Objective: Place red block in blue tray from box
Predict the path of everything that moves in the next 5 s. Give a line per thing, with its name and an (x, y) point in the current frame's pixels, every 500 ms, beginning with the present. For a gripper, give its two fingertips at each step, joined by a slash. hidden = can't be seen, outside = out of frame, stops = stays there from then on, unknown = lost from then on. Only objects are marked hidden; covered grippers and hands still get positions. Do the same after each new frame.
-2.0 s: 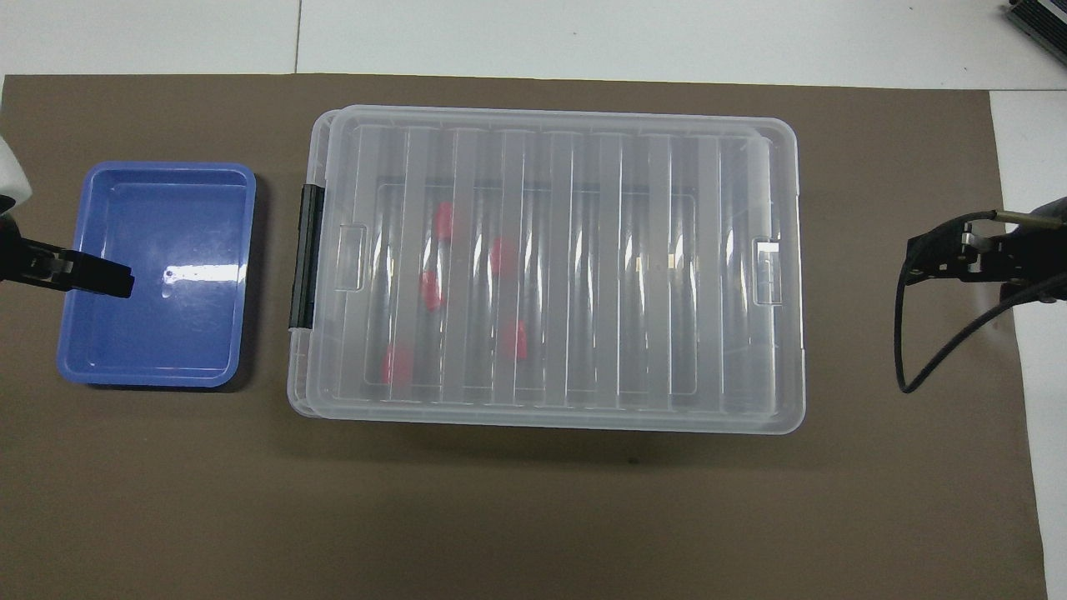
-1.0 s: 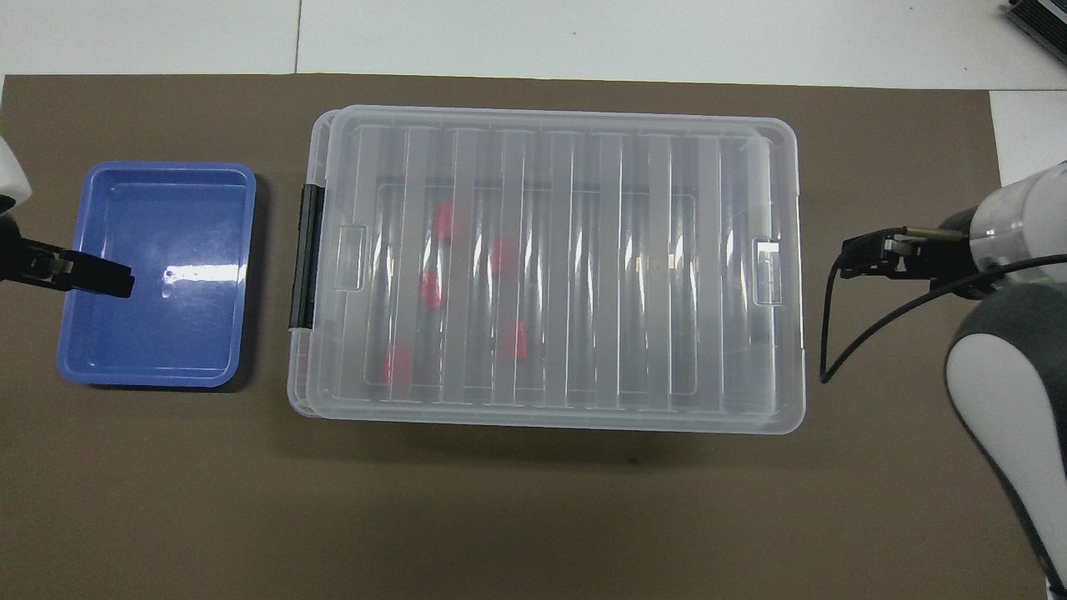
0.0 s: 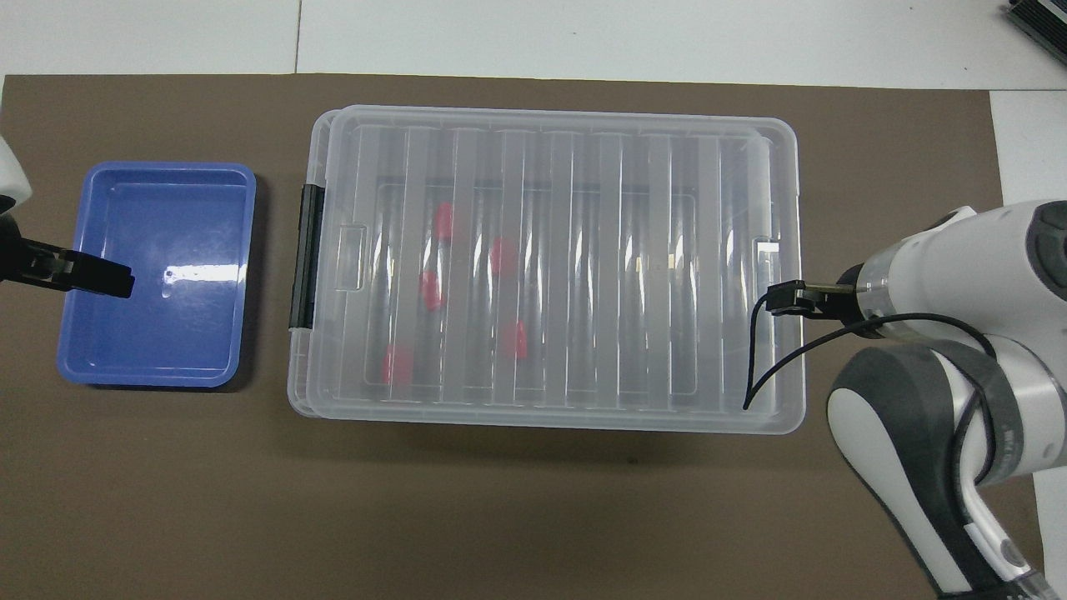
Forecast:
clear plastic box lid: (555, 267) (562, 267) (606, 267) (656, 270) (707, 272) (713, 272) (714, 272) (714, 272) (731, 273) stops
robot's left gripper: (120, 283)/(26, 268) (120, 283)/(26, 268) (119, 283)/(26, 268) (119, 277)/(20, 273) (275, 232)/(194, 274) (419, 238)/(351, 264) (430, 258)/(371, 279) (446, 287)/(393, 310) (456, 291)/(406, 313) (446, 294)/(421, 305) (430, 280)/(410, 289)
robot's right gripper: (848, 317)/(776, 307) (852, 336)/(782, 328) (905, 330)/(835, 325) (956, 335)/(886, 329) (1021, 338)/(949, 337) (1049, 340)/(975, 340) (1031, 314)/(957, 313) (1003, 323)/(934, 318) (1025, 328)/(956, 323) (1033, 319)/(961, 314) (975, 339)/(898, 325)

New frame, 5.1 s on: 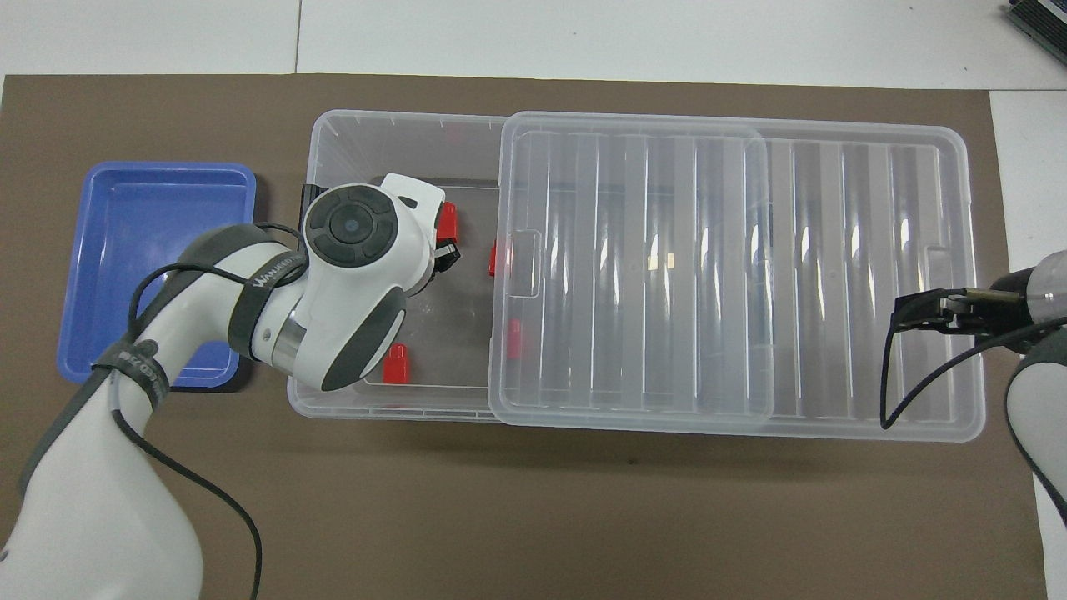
red block: hidden (361, 260) (240, 262) (78, 242) (138, 259) (150, 267) (163, 270) stops
robot's left gripper: (423, 271)/(403, 281) (372, 264)/(348, 275) (195, 256)/(165, 258) (72, 260)/(44, 257) (142, 280)/(119, 276) (153, 283)/(132, 279) (166, 285)/(145, 280) (172, 287)/(132, 279) (103, 268)/(27, 257) (51, 288)/outside (73, 288)/outside
robot's right gripper: (971, 337)/(893, 322) (953, 295)/(869, 274) (973, 271)/(886, 248) (974, 273)/(887, 250) (984, 275)/(898, 250) (985, 274)/(898, 250) (987, 278)/(900, 253) (979, 279)/(902, 257) (959, 261)/(952, 259) (1010, 279)/(1009, 278) (981, 293)/(981, 293)

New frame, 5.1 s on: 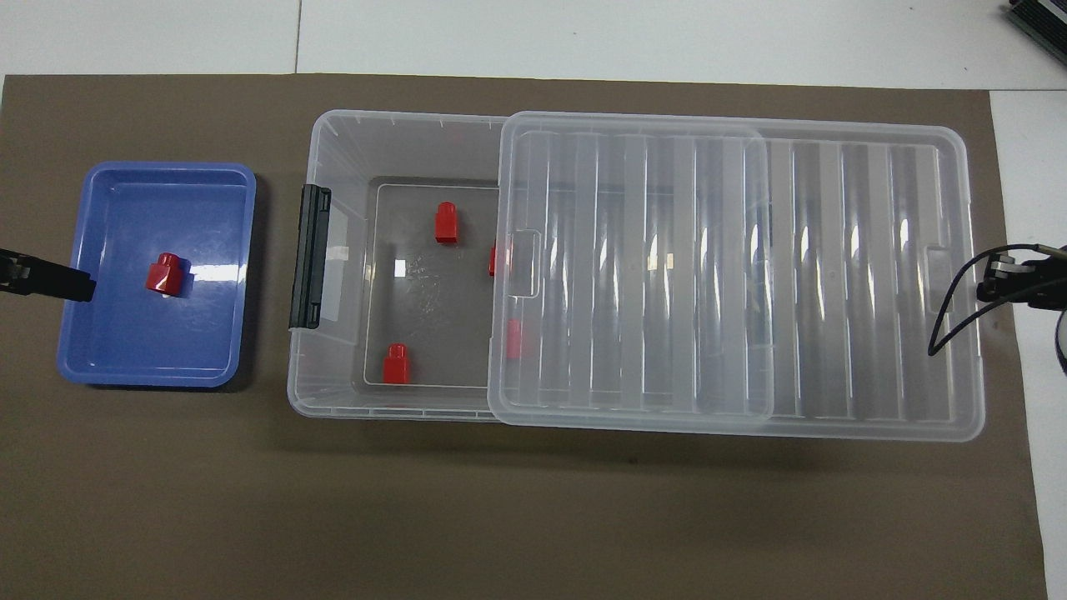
clear plastic box lid: (735, 273) (707, 270) (650, 268) (650, 268) (637, 267) (590, 268) (569, 268) (559, 267) (547, 266) (537, 265) (535, 265)
robot's left gripper: (79, 288)/outside (89, 271)/outside (111, 267)/(21, 259) (117, 267)/(29, 260) (95, 281)/(4, 275) (85, 283)/outside stops
robot's right gripper: (979, 292)/(978, 292) (919, 279)/(918, 278) (842, 276)/(841, 276) (909, 273)/(909, 273) (879, 280)/(878, 280) (826, 289)/(826, 289) (804, 293)/(803, 293) (796, 295)/(795, 295) (796, 294)/(795, 294) (780, 290)/(780, 290) (840, 286)/(818, 283)

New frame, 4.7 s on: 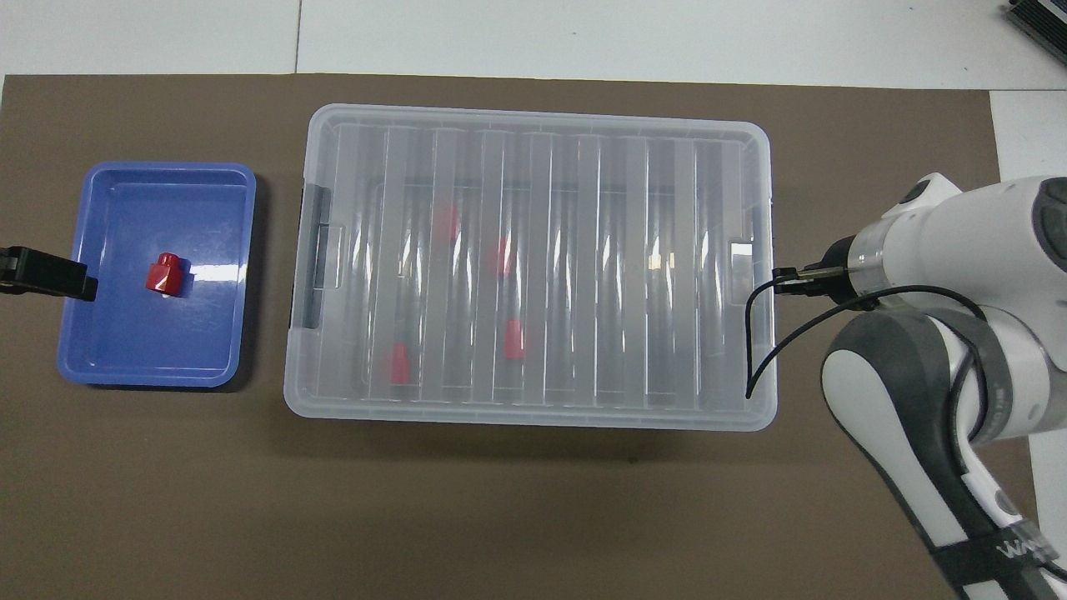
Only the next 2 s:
robot's right gripper: (795, 283)/(794, 283) (893, 287)/(842, 275) (1012, 279)/(929, 252) (1020, 283)/(931, 262) (1000, 291)/(912, 275)

